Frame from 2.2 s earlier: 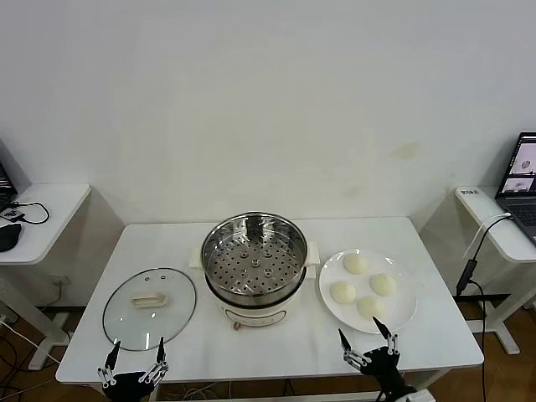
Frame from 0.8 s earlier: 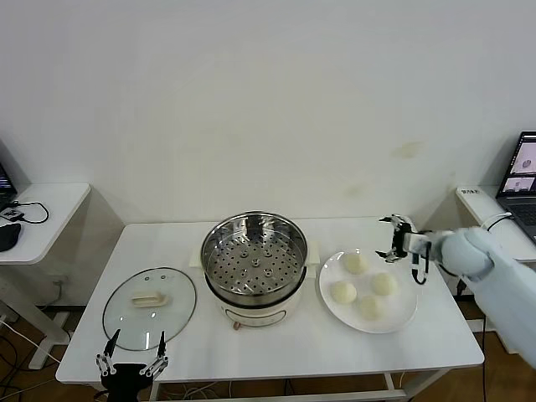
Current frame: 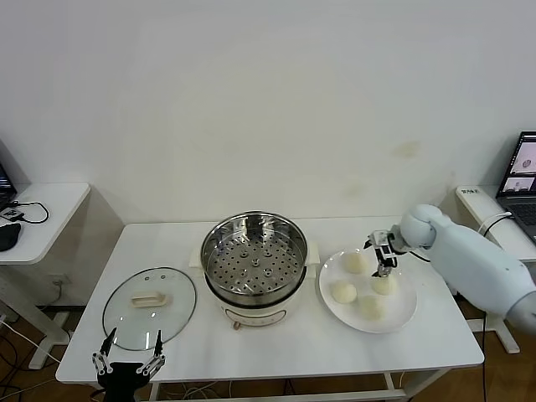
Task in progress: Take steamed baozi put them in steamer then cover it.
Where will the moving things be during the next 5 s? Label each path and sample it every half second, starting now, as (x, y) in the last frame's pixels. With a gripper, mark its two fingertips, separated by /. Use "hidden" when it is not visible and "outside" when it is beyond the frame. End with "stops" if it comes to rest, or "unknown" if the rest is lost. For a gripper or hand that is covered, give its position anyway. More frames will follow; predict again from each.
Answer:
white baozi: (356, 263) (356, 263) (356, 262) (354, 253) (341, 218) (307, 201) (266, 212) (256, 228) (250, 237) stops
robot's left gripper: (114, 330)/(157, 332) (113, 330)/(157, 332) (112, 330)/(156, 331) (113, 328)/(158, 329) (119, 322)/(163, 324) (113, 318)/(157, 321) (108, 317)/(153, 319) (109, 316)/(153, 318) (109, 314)/(154, 315) (106, 311)/(152, 312) (96, 306)/(142, 307)
robot's right gripper: (366, 251)/(372, 277) (358, 251)/(364, 277) (357, 254)/(362, 274) (363, 245)/(367, 264) (347, 200)/(353, 222) (286, 187)/(296, 209) (252, 217)/(268, 235) (245, 229)/(265, 242) (241, 225)/(265, 238) (258, 205)/(281, 225) (324, 205)/(337, 234)

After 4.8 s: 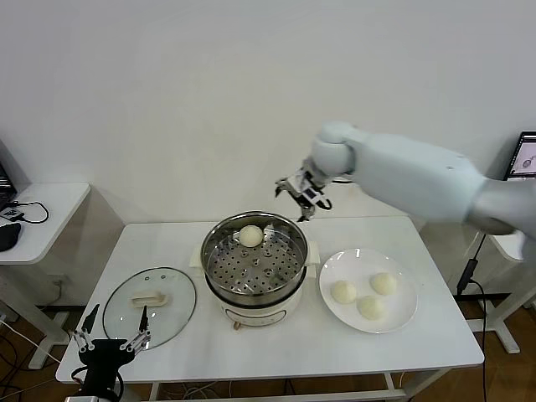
white baozi: (343, 291) (343, 291) (343, 291) (343, 291) (343, 291) (345, 285) (349, 261) (331, 237) (285, 242) (238, 247) (227, 255)
robot's left gripper: (97, 307)/(143, 308) (93, 303)/(138, 304) (87, 305)/(133, 306) (87, 307)/(132, 308) (87, 308)/(132, 308) (87, 307)/(133, 307) (90, 302)/(136, 303) (91, 296)/(137, 298) (84, 289)/(130, 292) (81, 288)/(128, 290) (79, 286)/(126, 288)
robot's right gripper: (295, 198)/(311, 224) (352, 228)/(363, 259) (356, 263)/(365, 291) (344, 277)/(352, 305) (343, 278)/(350, 304) (346, 279)/(351, 299) (356, 248)/(361, 269) (329, 201)/(334, 225) (263, 212)/(266, 236) (235, 236)/(236, 259) (231, 242)/(232, 267)

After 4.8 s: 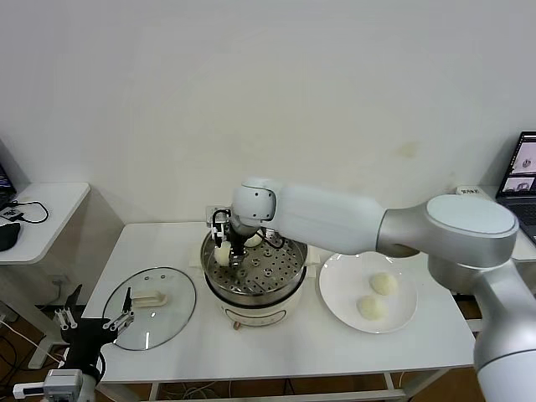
white baozi: (370, 307) (370, 307) (370, 307) (370, 307) (370, 307) (370, 307) (370, 307) (372, 300) (374, 293) (356, 254) (326, 220)
robot's left gripper: (79, 287)/(127, 289) (81, 285)/(128, 287) (86, 282)/(133, 285) (94, 283)/(139, 288) (98, 290)/(142, 295) (98, 293)/(143, 297) (97, 294)/(141, 298) (98, 295)/(142, 299) (99, 292)/(143, 296) (101, 287)/(145, 292) (97, 288)/(142, 292)
robot's right gripper: (230, 243)/(231, 266) (234, 236)/(237, 266) (276, 218)/(285, 248) (342, 230)/(354, 261) (377, 261)/(389, 292) (378, 286)/(390, 316) (369, 293)/(380, 322) (370, 296)/(378, 320) (372, 287)/(379, 308) (366, 240)/(372, 262) (319, 203)/(326, 226)

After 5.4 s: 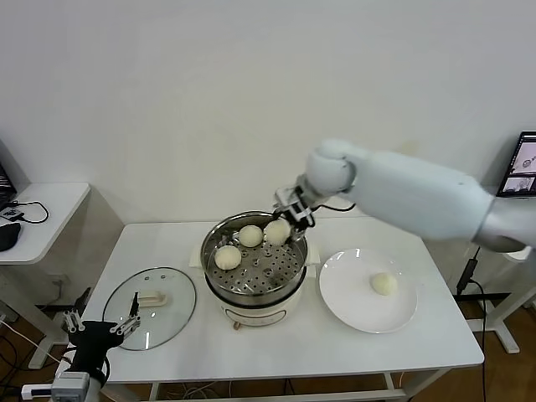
white baozi: (277, 232) (257, 264) (250, 276) stops
white baozi: (383, 284) (383, 284) (383, 284) (383, 284) (383, 284) (383, 284) (383, 284) (383, 284) (383, 284) (384, 277) (379, 256)
robot's right gripper: (271, 226)/(283, 247) (247, 259)/(265, 276) (242, 270)/(262, 285) (237, 262)/(264, 282) (269, 230)/(291, 256) (346, 226)/(360, 256) (387, 255)/(397, 284) (386, 267)/(394, 295) (381, 270)/(388, 297) (384, 274)/(389, 294) (379, 247)/(384, 268)

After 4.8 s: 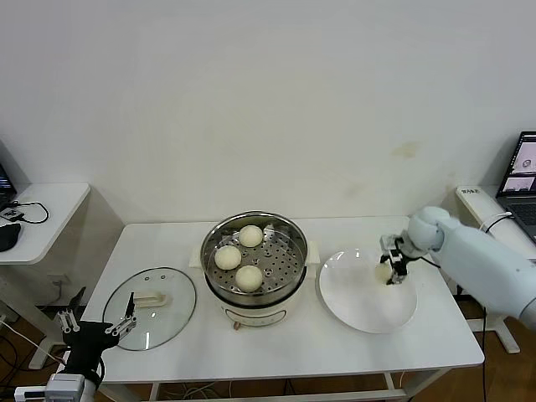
white baozi: (385, 272) (356, 232) (306, 216) (275, 231) (275, 242) (274, 254) stops
robot's left gripper: (83, 289)/(130, 294) (89, 284)/(135, 289) (83, 282)/(130, 287) (79, 281)/(127, 285) (79, 280)/(126, 284) (77, 281)/(125, 285) (75, 279)/(122, 283) (80, 282)/(127, 285) (85, 280)/(129, 287) (106, 286)/(129, 307) (139, 291)/(146, 314)
robot's right gripper: (384, 263)/(389, 284) (356, 216)/(361, 238) (298, 200)/(303, 224) (271, 227)/(275, 250) (274, 240)/(277, 262) (274, 235)/(278, 263) (273, 217)/(273, 247) (279, 201)/(265, 231) (344, 200)/(314, 217) (414, 255)/(379, 260) (434, 280)/(396, 282)

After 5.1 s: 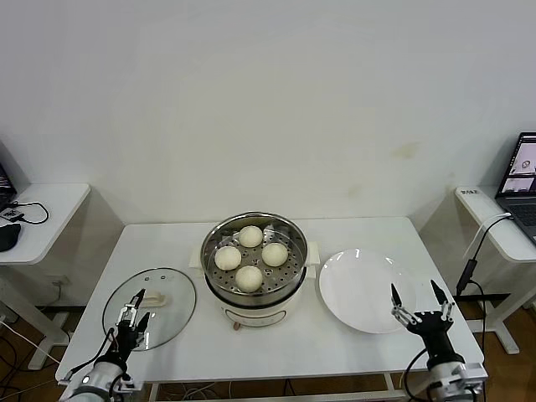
glass lid with cream handle: (149, 308) (149, 308) (149, 307) (149, 306) (149, 305) (145, 306) (120, 292) (110, 272) (151, 257) (203, 247) (229, 240)
robot's left gripper: (142, 291)/(148, 313) (141, 283)/(145, 305) (141, 272)/(145, 294) (140, 268)/(144, 290) (143, 276)/(145, 285) (142, 280)/(143, 282) (118, 267)/(119, 269) (86, 241)/(87, 243) (140, 224)/(141, 226) (194, 215)/(195, 218) (234, 210)/(235, 212)
robot's right gripper: (435, 283)/(398, 285) (436, 292)/(399, 293) (439, 295)/(401, 296) (436, 297)/(398, 298) (431, 298)/(394, 300) (429, 299)/(392, 301) (419, 295)/(382, 298) (413, 294)/(377, 299) (412, 296)/(376, 302) (404, 297)/(369, 303) (400, 300)/(365, 307)

